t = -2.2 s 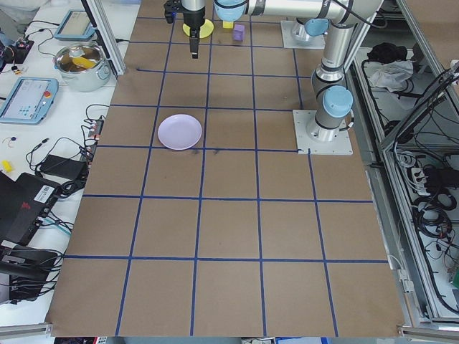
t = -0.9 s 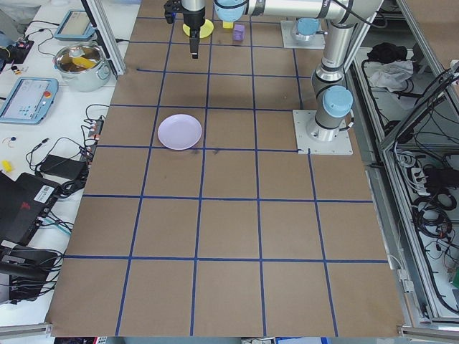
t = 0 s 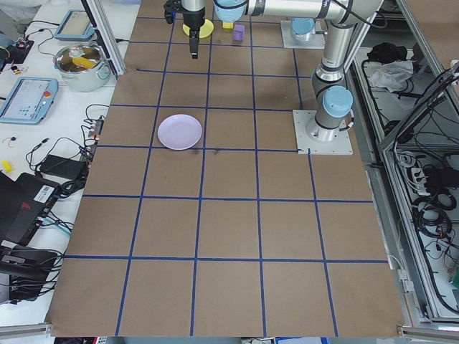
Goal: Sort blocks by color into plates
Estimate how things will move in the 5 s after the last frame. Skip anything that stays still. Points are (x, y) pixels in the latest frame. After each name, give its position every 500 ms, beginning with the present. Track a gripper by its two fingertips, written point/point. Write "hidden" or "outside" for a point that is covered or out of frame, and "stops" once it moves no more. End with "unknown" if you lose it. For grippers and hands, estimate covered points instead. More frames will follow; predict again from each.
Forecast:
yellow block: (228, 22) (228, 22) (228, 22) (219, 16) (211, 10) (204, 11) (199, 24) stops
right gripper: outside outside (224, 21)/(231, 20) (216, 16)/(223, 14) (208, 10)/(215, 8) (202, 6)/(209, 4) outside outside outside outside (235, 33)/(239, 27)

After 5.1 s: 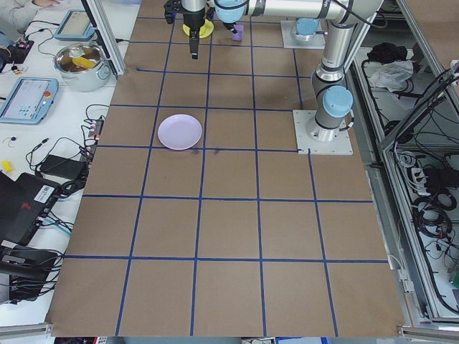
purple block: (237, 32) (231, 41) (225, 50) (221, 60) (222, 75) (222, 90) stops
left gripper: (194, 59)/(194, 56) (194, 59)/(194, 56) (194, 59)/(194, 56) (194, 59)/(194, 56) (194, 59)/(194, 56) (194, 60)/(194, 56) (195, 67)/(196, 63) (196, 74)/(198, 69) (198, 81)/(200, 74) (205, 80)/(208, 74) (210, 81)/(214, 75)
right gripper: (235, 33)/(239, 27) (228, 41)/(233, 35) (222, 49)/(227, 43) (218, 58)/(224, 51) (218, 68)/(226, 61) (219, 78)/(227, 70) outside outside outside outside outside

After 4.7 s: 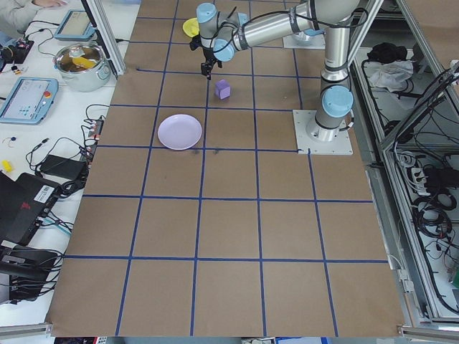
purple block: (222, 90) (223, 90) (223, 90) (223, 90) (223, 90) (223, 90) (224, 90) (223, 92) (211, 87) (193, 92) (182, 122)
left gripper: (208, 80)/(211, 74) (212, 82)/(215, 76) (216, 85)/(220, 79) (217, 87)/(222, 80) (217, 87)/(222, 80) (218, 88)/(222, 82) (218, 89)/(222, 84) (218, 91)/(222, 86) (206, 86)/(211, 79) (189, 92)/(194, 84) (178, 123)/(182, 115)

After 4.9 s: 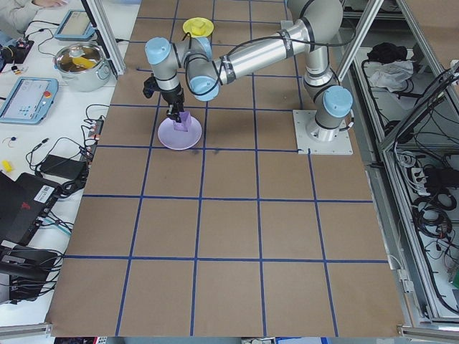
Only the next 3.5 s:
purple block: (182, 121) (181, 126) (180, 129) (180, 128) (181, 129) stops
left gripper: (178, 123)/(182, 114) (177, 128)/(181, 120) (177, 131)/(180, 123) (177, 129)/(180, 121) (179, 115)/(182, 107) (181, 101)/(184, 93) (185, 85)/(187, 77) (201, 55)/(203, 49)

